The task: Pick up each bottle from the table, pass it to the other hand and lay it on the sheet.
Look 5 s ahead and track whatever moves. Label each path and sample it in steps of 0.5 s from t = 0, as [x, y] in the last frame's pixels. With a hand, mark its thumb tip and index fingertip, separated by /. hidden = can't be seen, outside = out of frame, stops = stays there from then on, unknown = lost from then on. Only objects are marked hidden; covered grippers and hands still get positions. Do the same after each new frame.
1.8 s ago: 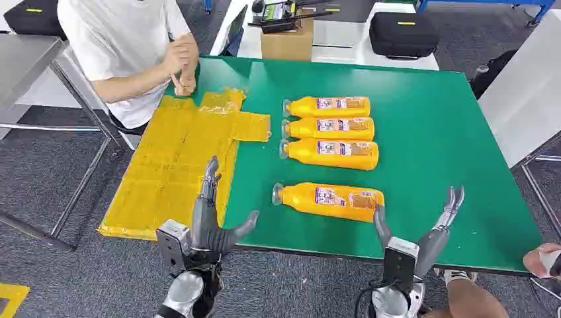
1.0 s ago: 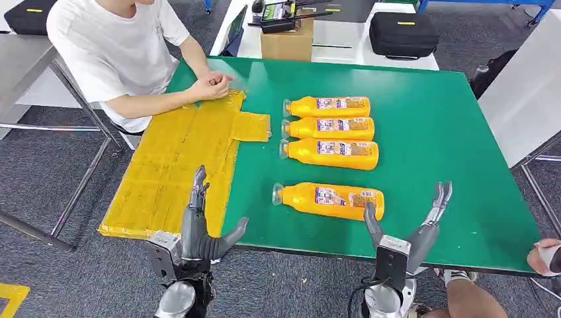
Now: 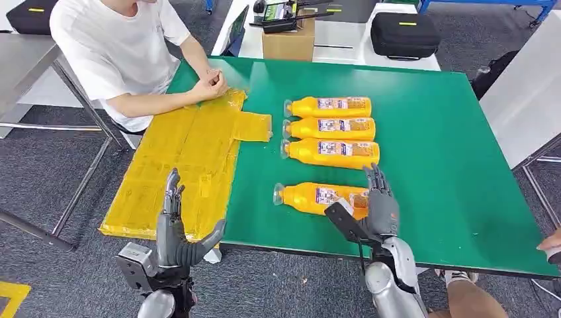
orange detergent bottle: [330, 201] [331, 200] [331, 199] [330, 199] [328, 189] [320, 188] [317, 193] [299, 201] [258, 224] [237, 238] [235, 236]
left robot hand: [224, 221]/[175, 169] [220, 216]/[171, 165] [217, 212]/[168, 162] [217, 212]/[169, 162] [219, 210]/[169, 160] [218, 211]/[168, 162] [242, 233]/[202, 175] [266, 259]/[236, 190] [271, 267]/[249, 189] [267, 264]/[248, 182] [264, 260]/[256, 193]
right robot hand: [344, 209]/[366, 167] [340, 212]/[358, 171] [338, 213]/[352, 174] [337, 212]/[351, 171] [337, 209]/[349, 176] [334, 216]/[342, 183] [321, 229]/[340, 193] [302, 241]/[325, 198] [267, 264]/[279, 209] [248, 276]/[251, 218] [244, 277]/[247, 210]
human hand on the left: [219, 74]/[224, 77] [211, 66]/[216, 69] [206, 62]/[213, 64] [212, 68]/[219, 68] [215, 75]/[222, 78] [216, 78]/[224, 82] [216, 76]/[223, 80] [216, 74]/[223, 78] [215, 73]/[223, 76] stops
human hand on the right: [208, 80]/[214, 83] [194, 77]/[199, 84] [183, 75]/[188, 85] [181, 74]/[188, 83] [185, 74]/[194, 83] [187, 77]/[196, 86] [186, 75]/[196, 84] [186, 73]/[196, 83] [186, 74]/[195, 83] [194, 75]/[202, 81] [196, 76]/[204, 81]
second person's hand: [537, 248]/[550, 256] [527, 252]/[548, 265] [519, 254]/[545, 271] [523, 252]/[541, 271] [543, 260]/[551, 274] outside outside outside outside outside outside

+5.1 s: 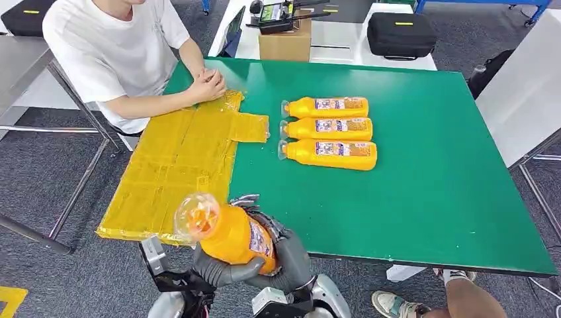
orange detergent bottle: [235, 235] [221, 223] [208, 211] [198, 202] [188, 204] [202, 194] [212, 194] [212, 195] [212, 189] [205, 157] [199, 125]
orange detergent bottle: [331, 154] [331, 154] [331, 154] [331, 154] [331, 154] [341, 173] [332, 207] [330, 207] [329, 207] [328, 203] [328, 200]
left robot hand: [263, 259]/[259, 196] [249, 242]/[229, 199] [235, 226]/[200, 201] [214, 221]/[202, 181] [198, 221]/[202, 182] [216, 213]/[219, 177] [235, 203]/[239, 168] [233, 205]/[238, 155] [218, 161]/[183, 108] [207, 164]/[172, 119] [196, 167]/[160, 130]
right robot hand: [243, 277]/[246, 208] [244, 278]/[258, 211] [245, 279]/[269, 214] [246, 279]/[271, 215] [243, 286]/[265, 220] [237, 285]/[254, 216] [239, 278]/[259, 210] [247, 271]/[268, 203] [267, 267]/[295, 209] [294, 247]/[317, 194] [321, 227]/[339, 179]
human hand on the left: [214, 72]/[220, 74] [215, 73]/[221, 75] [215, 74]/[222, 75] [249, 84]/[266, 76] [307, 159]/[337, 148] [316, 180]/[349, 170] [308, 203]/[340, 202] [289, 186]/[311, 186] [187, 182]/[196, 193] [182, 150]/[194, 157] [178, 118]/[193, 121]
human hand on the right: [196, 76]/[204, 81] [196, 76]/[204, 81] [196, 76]/[204, 82] [196, 90]/[205, 93] outside [201, 84]/[209, 87] [194, 84]/[203, 91] [190, 88]/[200, 95] [188, 87]/[199, 93] [189, 86]/[201, 92] [191, 85]/[203, 91]

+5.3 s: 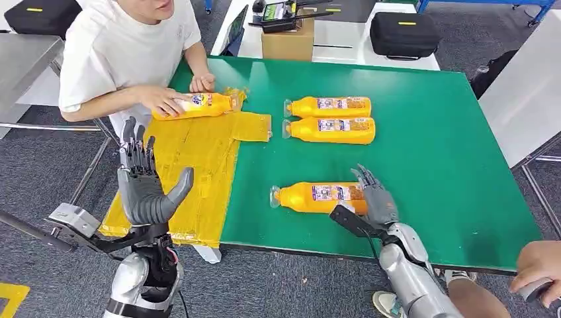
orange detergent bottle: [327, 198] [323, 193] [319, 188] [318, 189] [319, 186] [328, 172] [322, 169] [267, 196] [212, 223] [219, 212] [220, 208]
left robot hand: [189, 169]/[153, 136] [195, 170]/[160, 138] [196, 172]/[161, 139] [200, 177]/[157, 134] [210, 190]/[163, 137] [241, 232]/[206, 172] [253, 249]/[223, 177] [254, 248]/[229, 168] [255, 247]/[235, 159] [253, 241]/[239, 179] [252, 237]/[237, 182]
right robot hand: [337, 214]/[352, 170] [337, 211]/[348, 170] [335, 204]/[342, 174] [334, 208]/[342, 177] [333, 211]/[345, 179] [329, 212]/[356, 177] [324, 212]/[354, 175] [284, 234]/[303, 185] [245, 256]/[251, 195] [238, 263]/[255, 195] [257, 259]/[263, 194]
human hand on the left: [175, 98]/[192, 99] [174, 96]/[189, 97] [174, 97]/[189, 98] [174, 98]/[190, 101] [173, 98]/[190, 102] [171, 95]/[187, 98] [175, 94]/[190, 99] [179, 92]/[191, 102] [184, 90]/[191, 105] [184, 85]/[193, 101] [257, 101]/[275, 103]
human hand on the right: [192, 84]/[204, 90] [190, 83]/[202, 89] [146, 95]/[143, 107] [138, 108]/[143, 117] [141, 111]/[147, 121] stops
second person's hand: [510, 289]/[541, 297] [507, 277]/[531, 293] [511, 277]/[536, 293] outside outside outside outside outside outside outside outside

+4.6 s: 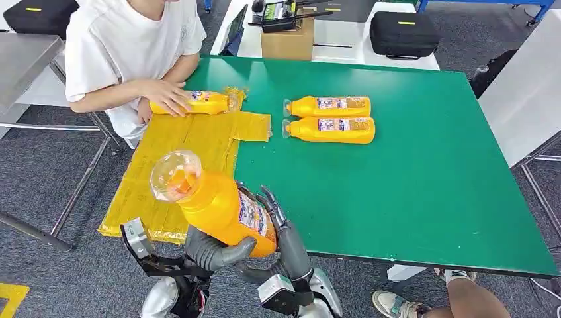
orange detergent bottle: [222, 209] [220, 208] [205, 189] [196, 180] [193, 186] [197, 187] [197, 187] [189, 163] [181, 135] [181, 124] [180, 126]
orange detergent bottle: [330, 130] [330, 130] [329, 133] [332, 153] [328, 188] [327, 204] [327, 206] [327, 206] [328, 206] [327, 203] [324, 197]
left robot hand: [253, 240]/[240, 183] [251, 236]/[237, 182] [221, 211]/[204, 168] [201, 202]/[193, 162] [207, 201]/[198, 168] [212, 196]/[208, 165] [212, 210]/[220, 164] [192, 189]/[182, 150] [176, 165]/[144, 137] [197, 174]/[158, 134] [210, 176]/[163, 120]
right robot hand: [236, 265]/[257, 195] [262, 257]/[264, 194] [287, 256]/[289, 193] [293, 255]/[296, 193] [296, 251]/[296, 192] [296, 246]/[295, 187] [298, 240]/[297, 183] [300, 243]/[313, 190] [307, 242]/[334, 193] [333, 220]/[354, 169] [332, 214]/[351, 171]
human hand on the left: [184, 84]/[193, 100] [275, 106]/[295, 104] [299, 122]/[319, 120] [300, 147]/[322, 141] [295, 178]/[318, 174] [294, 191]/[320, 188] [212, 145]/[231, 145] [178, 126]/[188, 134] [167, 110]/[171, 123] [176, 76]/[186, 83] [176, 92]/[192, 94]
second person's hand: outside outside outside outside outside outside outside outside [531, 257]/[552, 270] [516, 263]/[548, 284] [513, 273]/[542, 291]

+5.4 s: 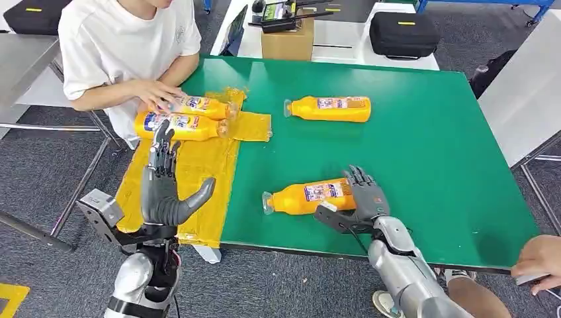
orange detergent bottle: [318, 196] [316, 191] [326, 186] [349, 174] [373, 161] [300, 200] [245, 226] [246, 219] [244, 210] [242, 200] [224, 185]
left robot hand: [213, 178]/[167, 120] [216, 177]/[172, 119] [222, 185]/[179, 125] [234, 206]/[195, 142] [247, 228]/[212, 158] [261, 254]/[232, 167] [265, 258]/[239, 166] [263, 247]/[237, 164] [261, 233]/[233, 169] [259, 220]/[230, 174] [237, 205]/[222, 162]
right robot hand: [329, 212]/[345, 172] [331, 209]/[345, 174] [337, 203]/[354, 171] [348, 196]/[379, 166] [359, 189]/[405, 162] [299, 228]/[323, 183] [256, 258]/[265, 201] [254, 260]/[269, 203] [253, 259]/[271, 200] [252, 258]/[274, 196] [260, 252]/[288, 195]
human hand on the left: [172, 93]/[188, 97] [169, 111]/[180, 120] [169, 112]/[179, 120] [170, 112]/[179, 120] [171, 112]/[180, 120] [171, 112]/[181, 120] [171, 112]/[181, 120] [171, 112]/[180, 121] [171, 112]/[180, 120] [171, 112]/[180, 119] [210, 90]/[219, 101]
second person's hand: [512, 273]/[534, 291] [517, 273]/[538, 290] [531, 277]/[553, 290] outside outside outside outside outside outside outside outside

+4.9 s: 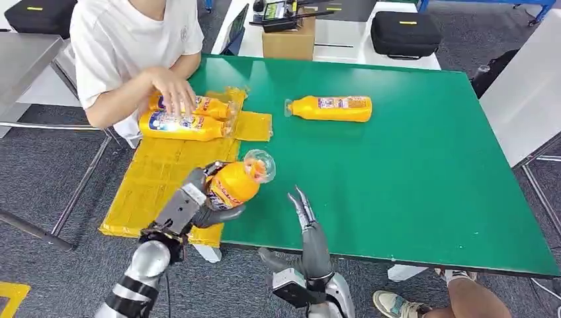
orange detergent bottle: [230, 187] [202, 177] [196, 185] [200, 188] [203, 190] [195, 185] [164, 161] [174, 151] stops
orange detergent bottle: [328, 108] [328, 108] [332, 112] [325, 161] [320, 200] [319, 203] [318, 201] [316, 197] [314, 191] [312, 185] [324, 165]
left robot hand: [245, 207]/[224, 163] [209, 195]/[210, 157] [206, 203]/[215, 167] [231, 190]/[225, 141] [235, 171]/[215, 119] [167, 142]/[136, 115] [146, 155]/[113, 128] [154, 156]/[125, 130] [160, 157]/[132, 130] [166, 157]/[139, 130] [223, 206]/[183, 157]
right robot hand: [260, 250]/[288, 194] [258, 257]/[285, 198] [250, 259]/[276, 199] [249, 260]/[276, 200] [255, 260]/[281, 202] [291, 256]/[309, 200] [326, 231]/[340, 182] [328, 215]/[342, 172] [329, 209]/[340, 173] [330, 206]/[337, 177] [324, 207]/[352, 172]
human hand on the left: [188, 91]/[195, 107] [300, 85]/[317, 76] [314, 107]/[334, 101] [304, 154]/[325, 147] [290, 187]/[310, 181] [245, 168]/[260, 166] [176, 145]/[180, 157] [183, 135]/[192, 147] [185, 134]/[195, 145] stops
second person's hand: outside outside outside outside outside [548, 261]/[559, 271] [526, 264]/[552, 283] [520, 269]/[542, 286] outside outside outside

